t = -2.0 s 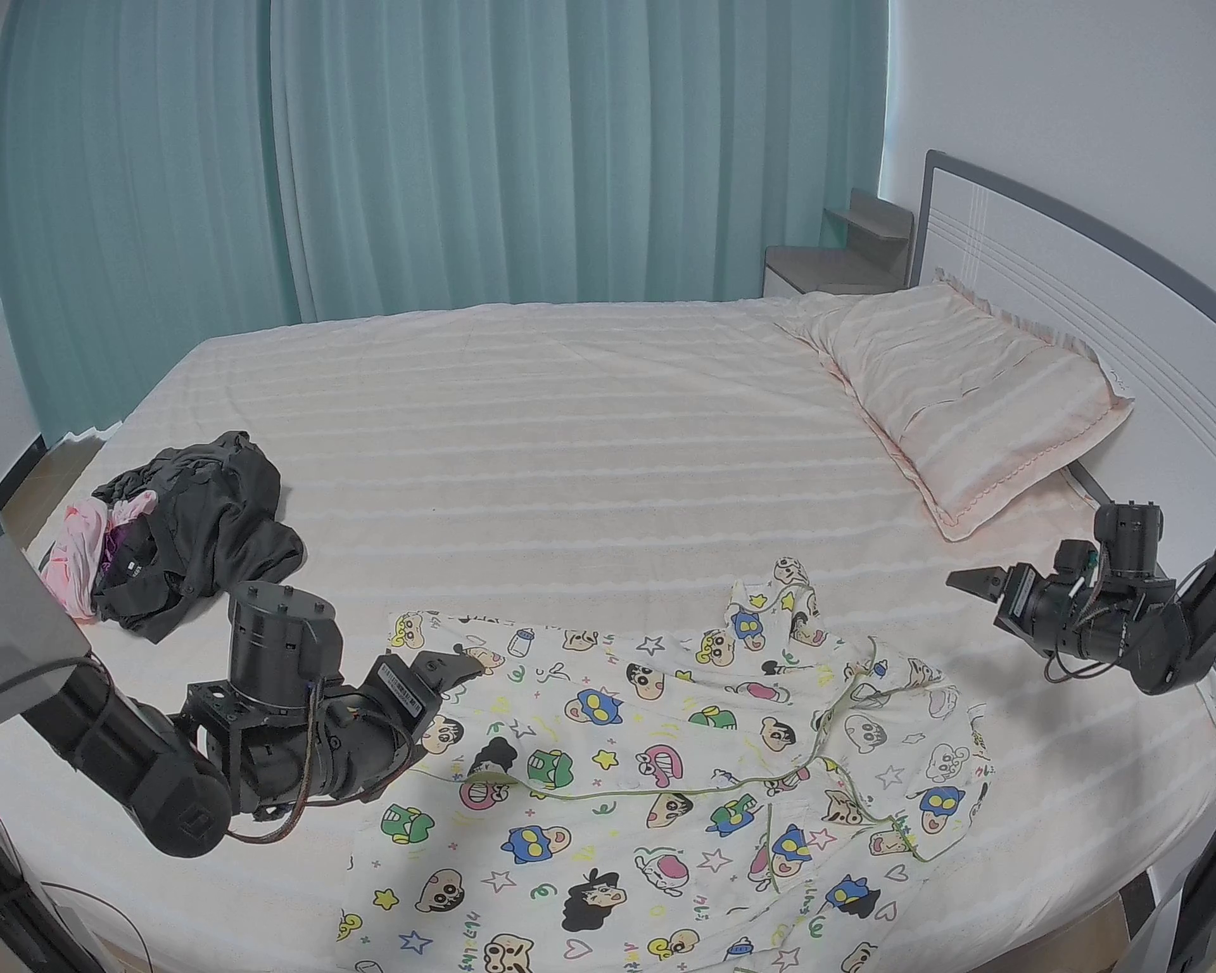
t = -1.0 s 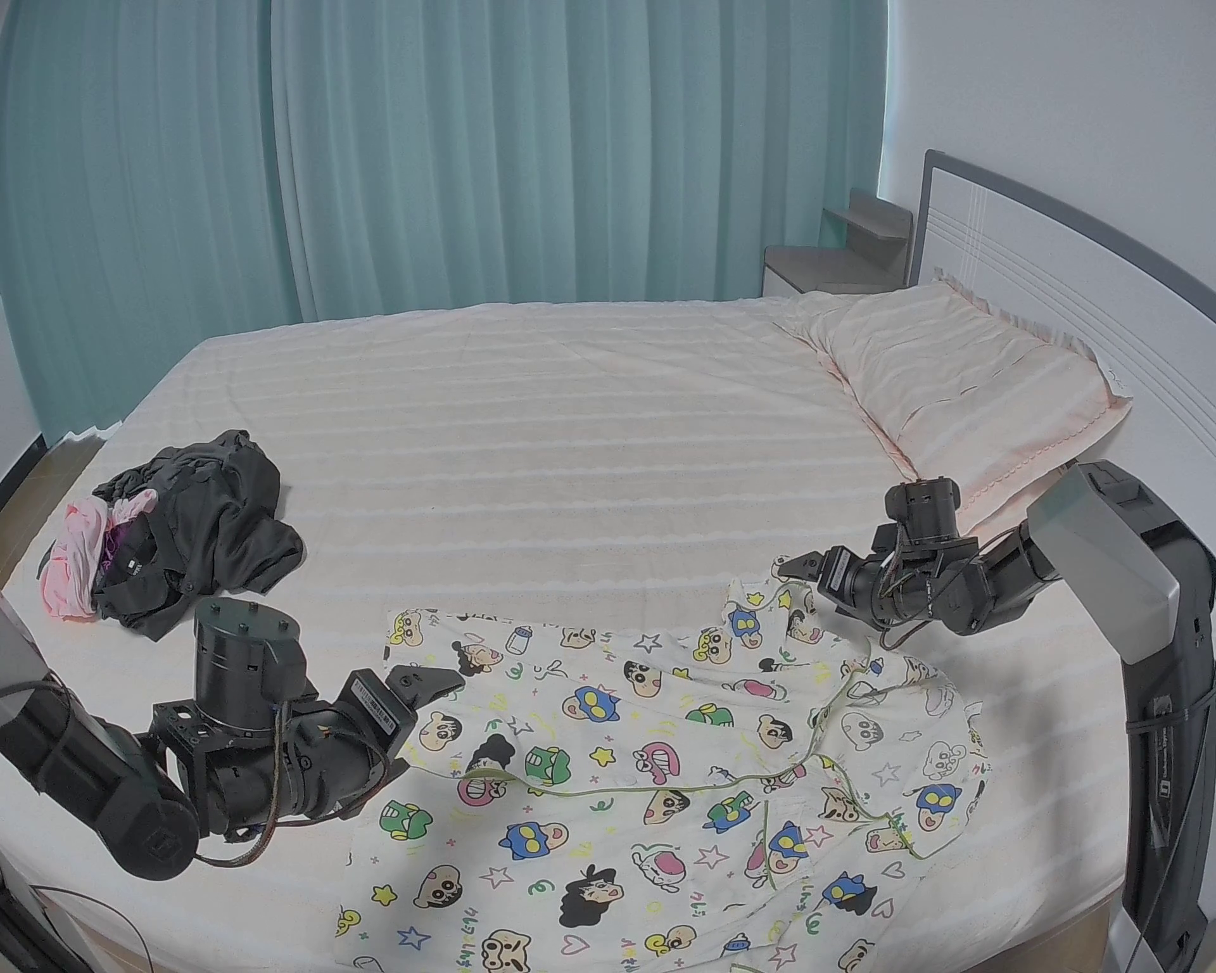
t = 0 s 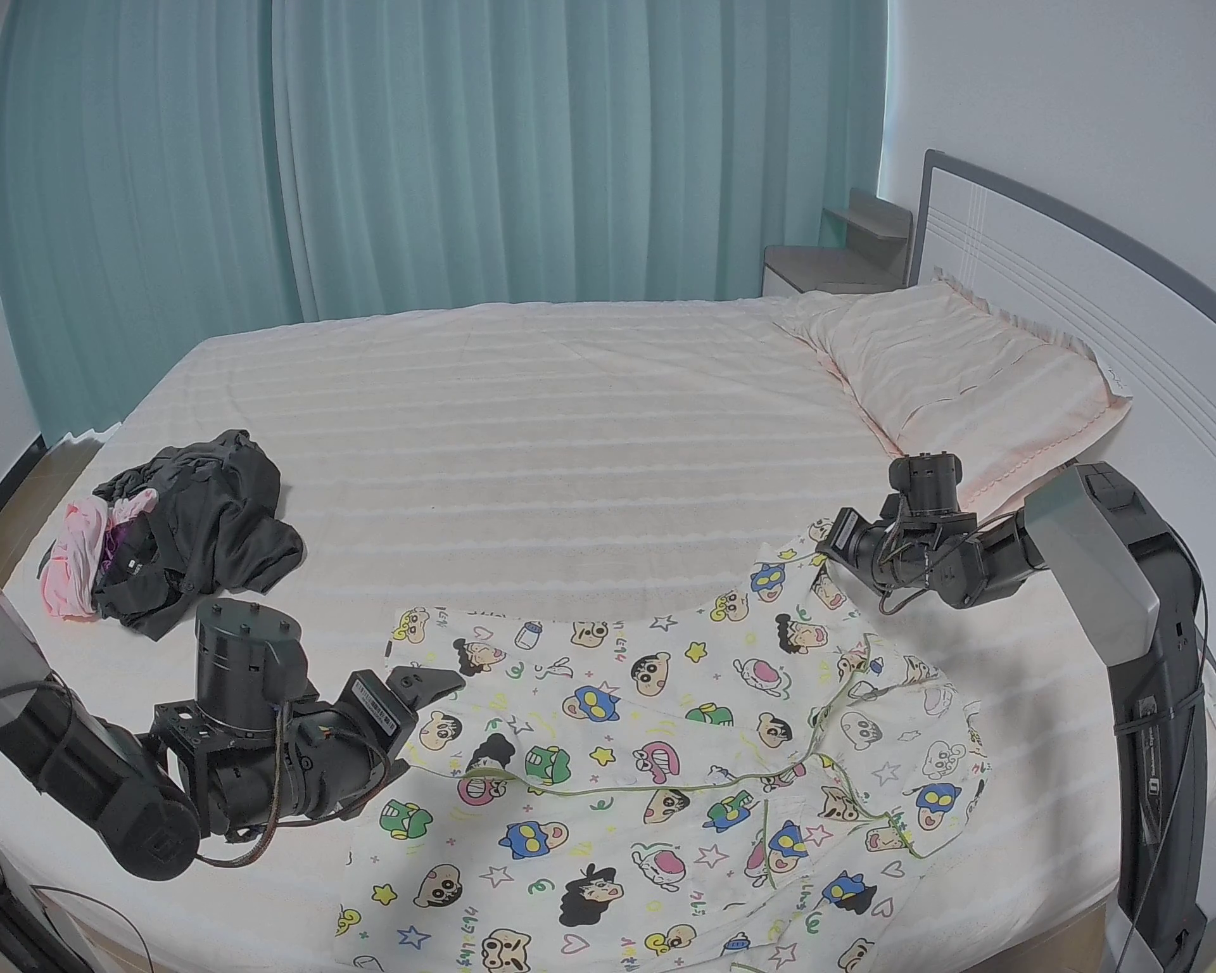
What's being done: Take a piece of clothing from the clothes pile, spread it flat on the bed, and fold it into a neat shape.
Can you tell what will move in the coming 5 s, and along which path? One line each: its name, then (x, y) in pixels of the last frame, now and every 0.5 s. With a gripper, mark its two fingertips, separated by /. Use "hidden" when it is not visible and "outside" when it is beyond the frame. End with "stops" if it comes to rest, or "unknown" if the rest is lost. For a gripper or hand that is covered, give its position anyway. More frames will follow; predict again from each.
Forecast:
robot's left gripper: (406, 762)/(459, 683) (406, 761)/(459, 683) (405, 760)/(458, 681) (406, 762)/(459, 683) (406, 762)/(459, 683) (406, 762)/(459, 683) (406, 764)/(458, 684) (406, 764)/(458, 684) (402, 752)/(454, 672) (378, 663)/(428, 583) (402, 696)/(461, 624)
robot's right gripper: (821, 548)/(823, 551) (813, 516)/(846, 544) (816, 542)/(865, 584) (842, 575)/(845, 577) (882, 562)/(884, 565) (824, 527)/(865, 575) (822, 554)/(827, 561) (862, 553)/(863, 555) (861, 540)/(893, 587) (895, 576)/(937, 631) (929, 582)/(967, 643)

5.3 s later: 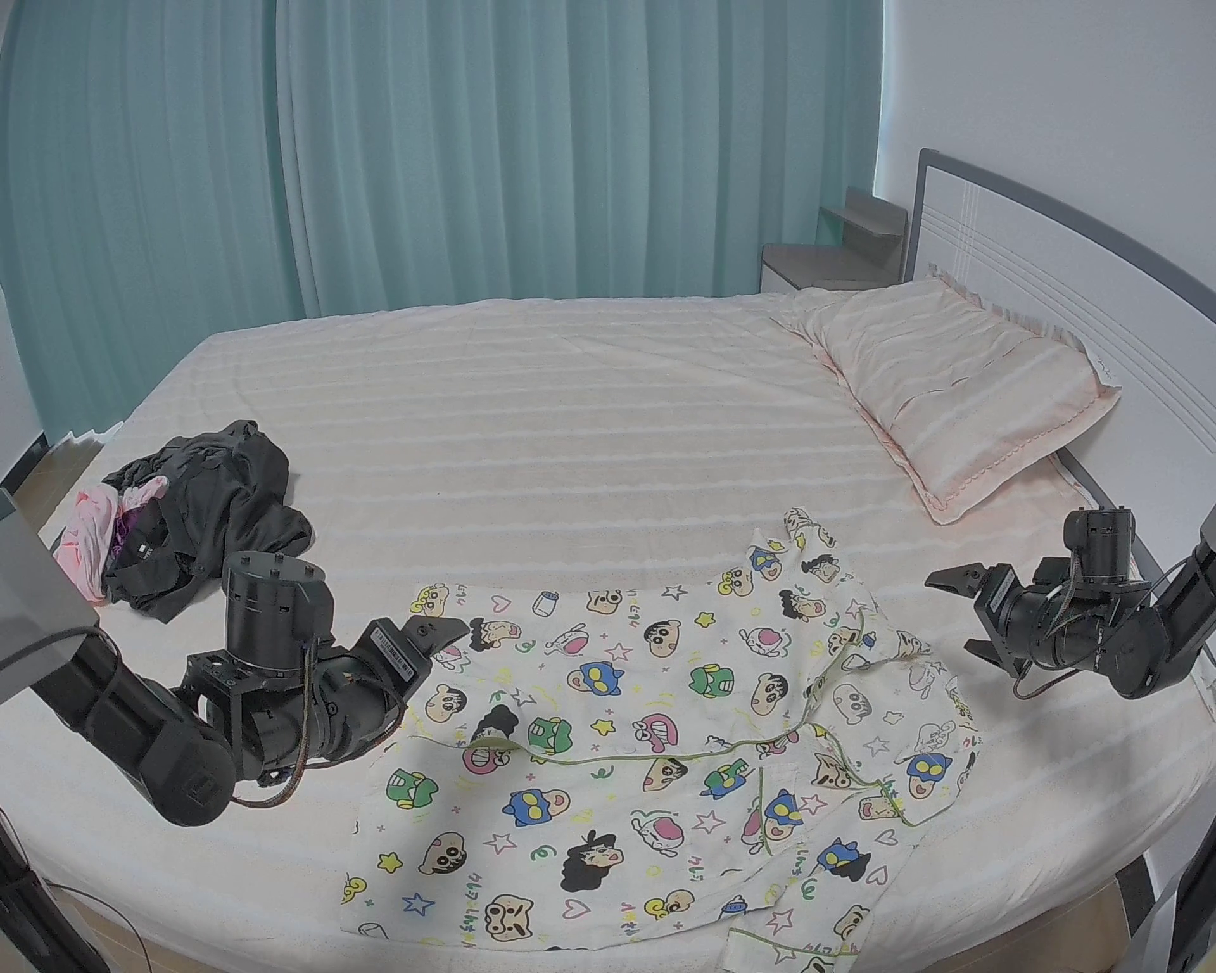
white cartoon-print pajama shirt: (665, 751) (700, 753) (735, 754) (737, 758) (737, 758) (736, 758) (735, 758) (733, 758) (733, 758) (733, 756) (727, 716)
robot's left gripper: (403, 702)/(462, 630) (393, 722)/(451, 652) (409, 734)/(481, 688) (475, 725)/(550, 692) (480, 737)/(556, 710) (494, 739)/(498, 738) (468, 746)/(472, 746) (460, 747)/(463, 747) (401, 762)/(477, 728) (402, 812)/(470, 752) (440, 900)/(526, 859)
robot's right gripper: (929, 583)/(967, 643) (929, 588)/(967, 648) (926, 593)/(964, 653) (923, 597)/(961, 657) (923, 592)/(961, 651) (924, 592)/(961, 652) (923, 594)/(960, 653) (923, 595)/(960, 654) (925, 593)/(963, 652) (945, 670)/(990, 713) (949, 728)/(993, 766)

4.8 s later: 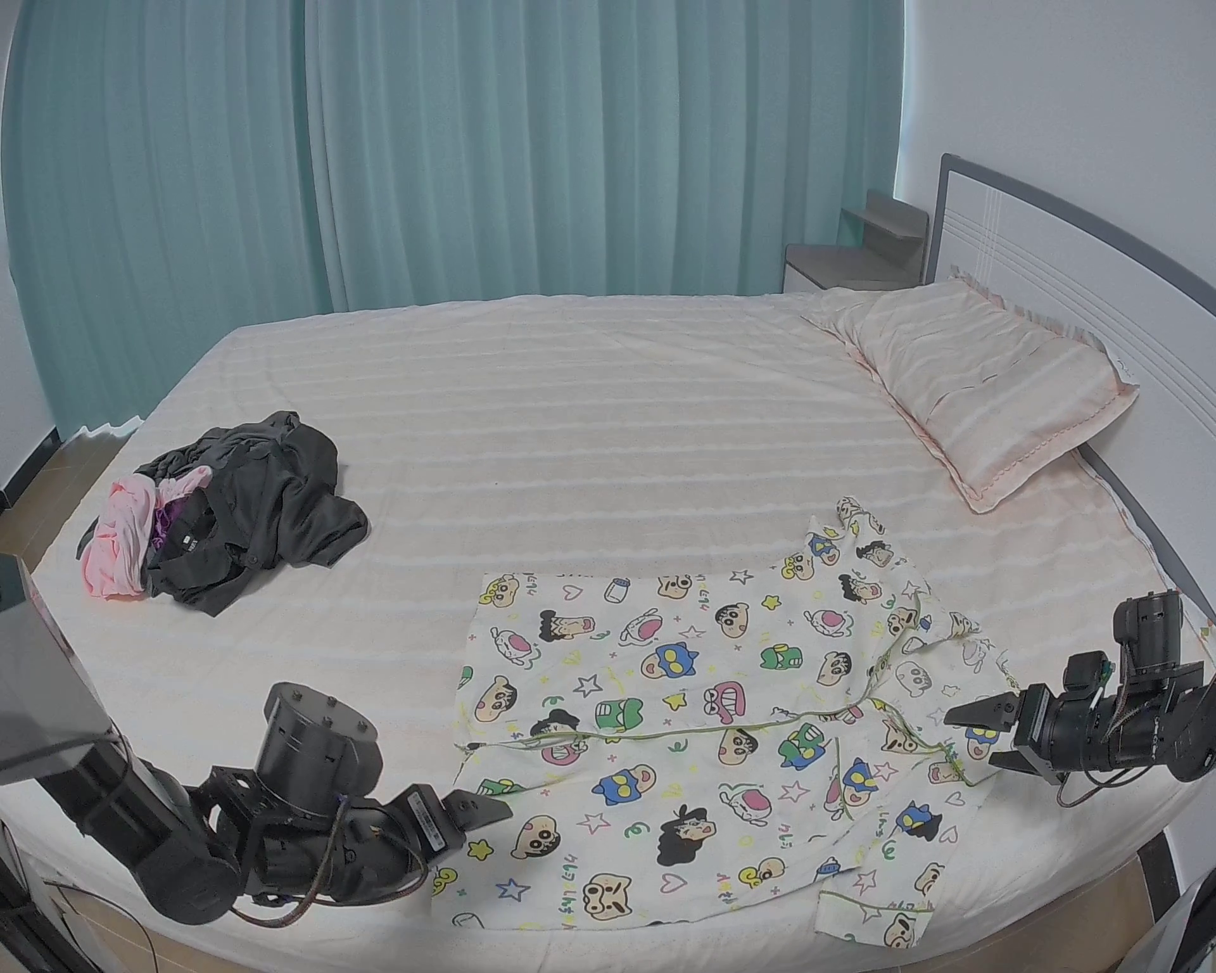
white cartoon-print pajama shirt: (730, 734) (724, 699) (724, 697) (724, 696) (724, 694) (729, 698) stops
robot's left gripper: (429, 864)/(507, 812) (437, 913)/(527, 878) (445, 877)/(525, 848) (471, 835)/(475, 833) (465, 829)/(468, 827) (466, 834)/(470, 832) (469, 846)/(473, 844) (468, 861)/(472, 859) (463, 860)/(467, 859) (457, 856)/(461, 854) (454, 855)/(458, 853)
robot's right gripper: (949, 718)/(992, 757) (948, 737)/(992, 773) (937, 805)/(993, 814) (898, 874)/(965, 866) (852, 889)/(927, 878) (917, 886)/(921, 885) (977, 916)/(980, 914) (973, 912)/(1004, 897) (956, 822)/(1023, 812) (947, 775)/(1005, 788) (950, 783)/(974, 788)

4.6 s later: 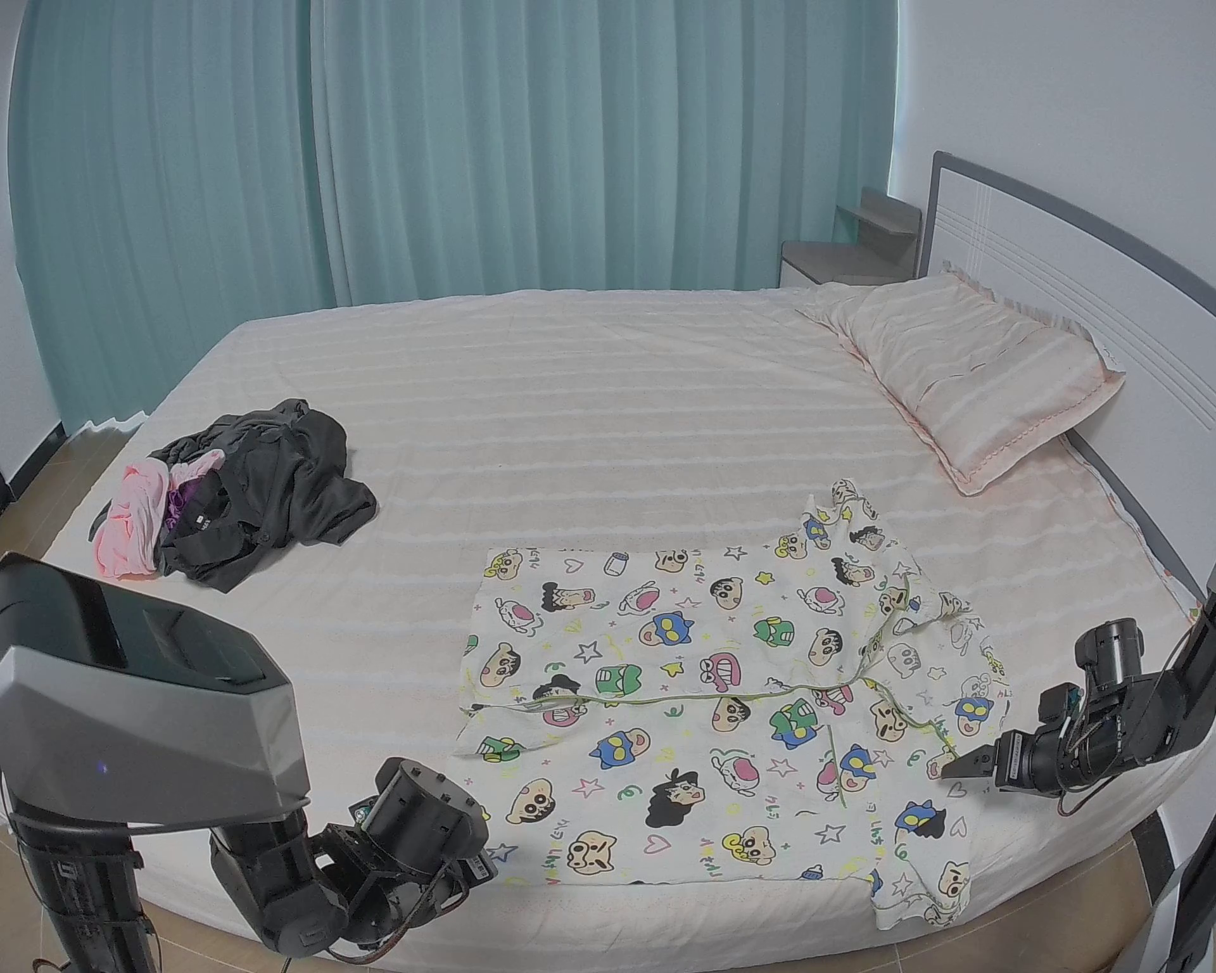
robot's left gripper: (455, 855)/(459, 854) (454, 854)/(458, 852) (447, 827)/(451, 825) (443, 830)/(446, 828) (444, 830)/(448, 828) (446, 831)/(449, 830) (447, 832)/(450, 830) (447, 831)/(451, 829) (450, 831)/(454, 830) (450, 847)/(454, 846) (447, 878)/(452, 878)
robot's right gripper: (945, 773)/(1002, 786) (959, 783)/(965, 784) (968, 724)/(970, 725) (939, 726)/(995, 741) (982, 769)/(1035, 780) (933, 867)/(991, 861) (918, 860)/(977, 855) (919, 871)/(968, 869) (957, 878)/(960, 878) (984, 909)/(987, 909) (1004, 930)/(1007, 929)

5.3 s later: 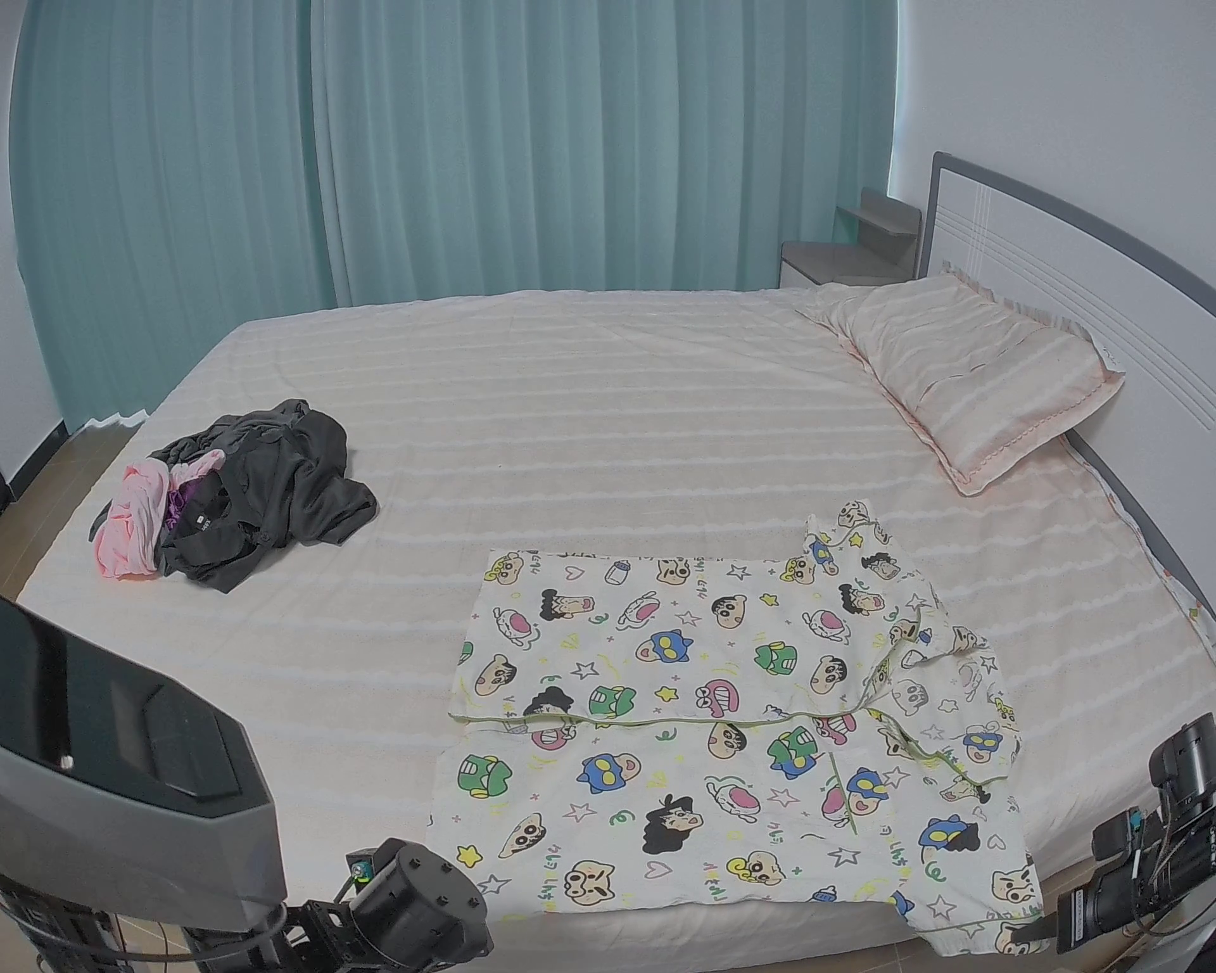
white cartoon-print pajama shirt: (741, 732) (740, 722) (738, 711) (737, 702) (734, 697) (731, 692) (730, 687) stops
robot's left gripper: (449, 897)/(453, 896) (445, 920)/(449, 920) (450, 845)/(455, 845) (440, 802)/(445, 800) (454, 801)/(458, 799) (427, 854)/(432, 852) (447, 817)/(452, 815) (459, 757)/(463, 754) (469, 733)/(473, 731) (473, 719)/(476, 717) (448, 735)/(507, 688)
robot's right gripper: (1014, 937)/(1017, 935) (1018, 928)/(1021, 927) (1028, 846)/(1031, 845) (1021, 753)/(1024, 753) (1013, 709)/(1016, 710) (1024, 722)/(1027, 723) (1024, 694)/(1027, 695) (1005, 669)/(1008, 670) (980, 644)/(983, 645) (966, 645)/(969, 646) (936, 638)/(980, 674)

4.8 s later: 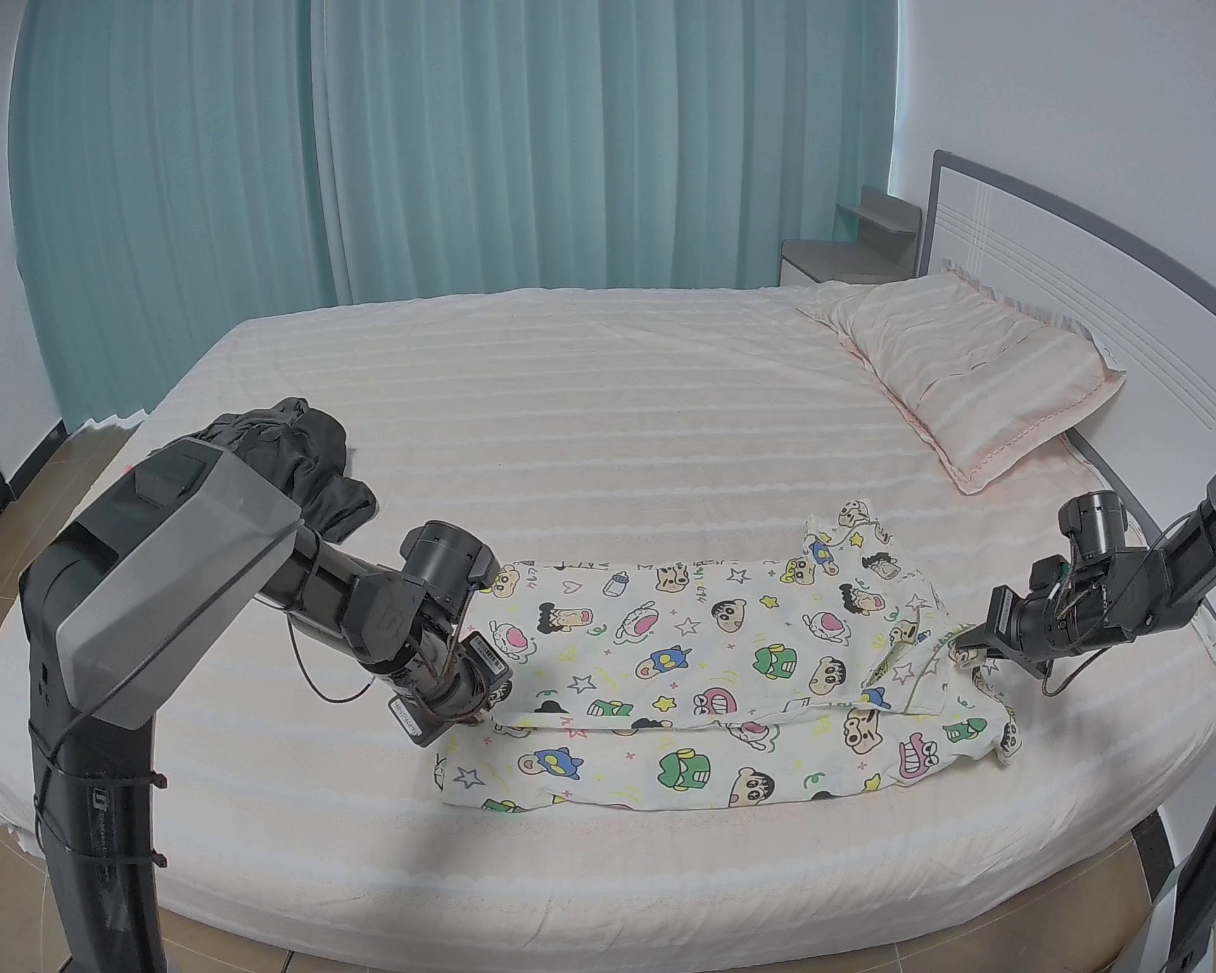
robot's left gripper: (474, 716)/(484, 707) (432, 750)/(501, 691) (426, 777)/(486, 695) (434, 801)/(493, 717) (439, 790)/(494, 702) (438, 794)/(493, 706) (439, 796)/(494, 709) (439, 797)/(494, 711) (439, 798)/(494, 711) (443, 802)/(500, 716) (449, 801)/(508, 714)
robot's right gripper: (959, 645)/(967, 651) (933, 623)/(976, 685) (922, 634)/(971, 690) (918, 635)/(960, 683) (945, 675)/(947, 677) (968, 657)/(971, 660) (987, 673)/(990, 675) (986, 726)/(989, 729) (956, 725)/(1018, 770) (876, 690)/(942, 735) (765, 698)/(836, 739)

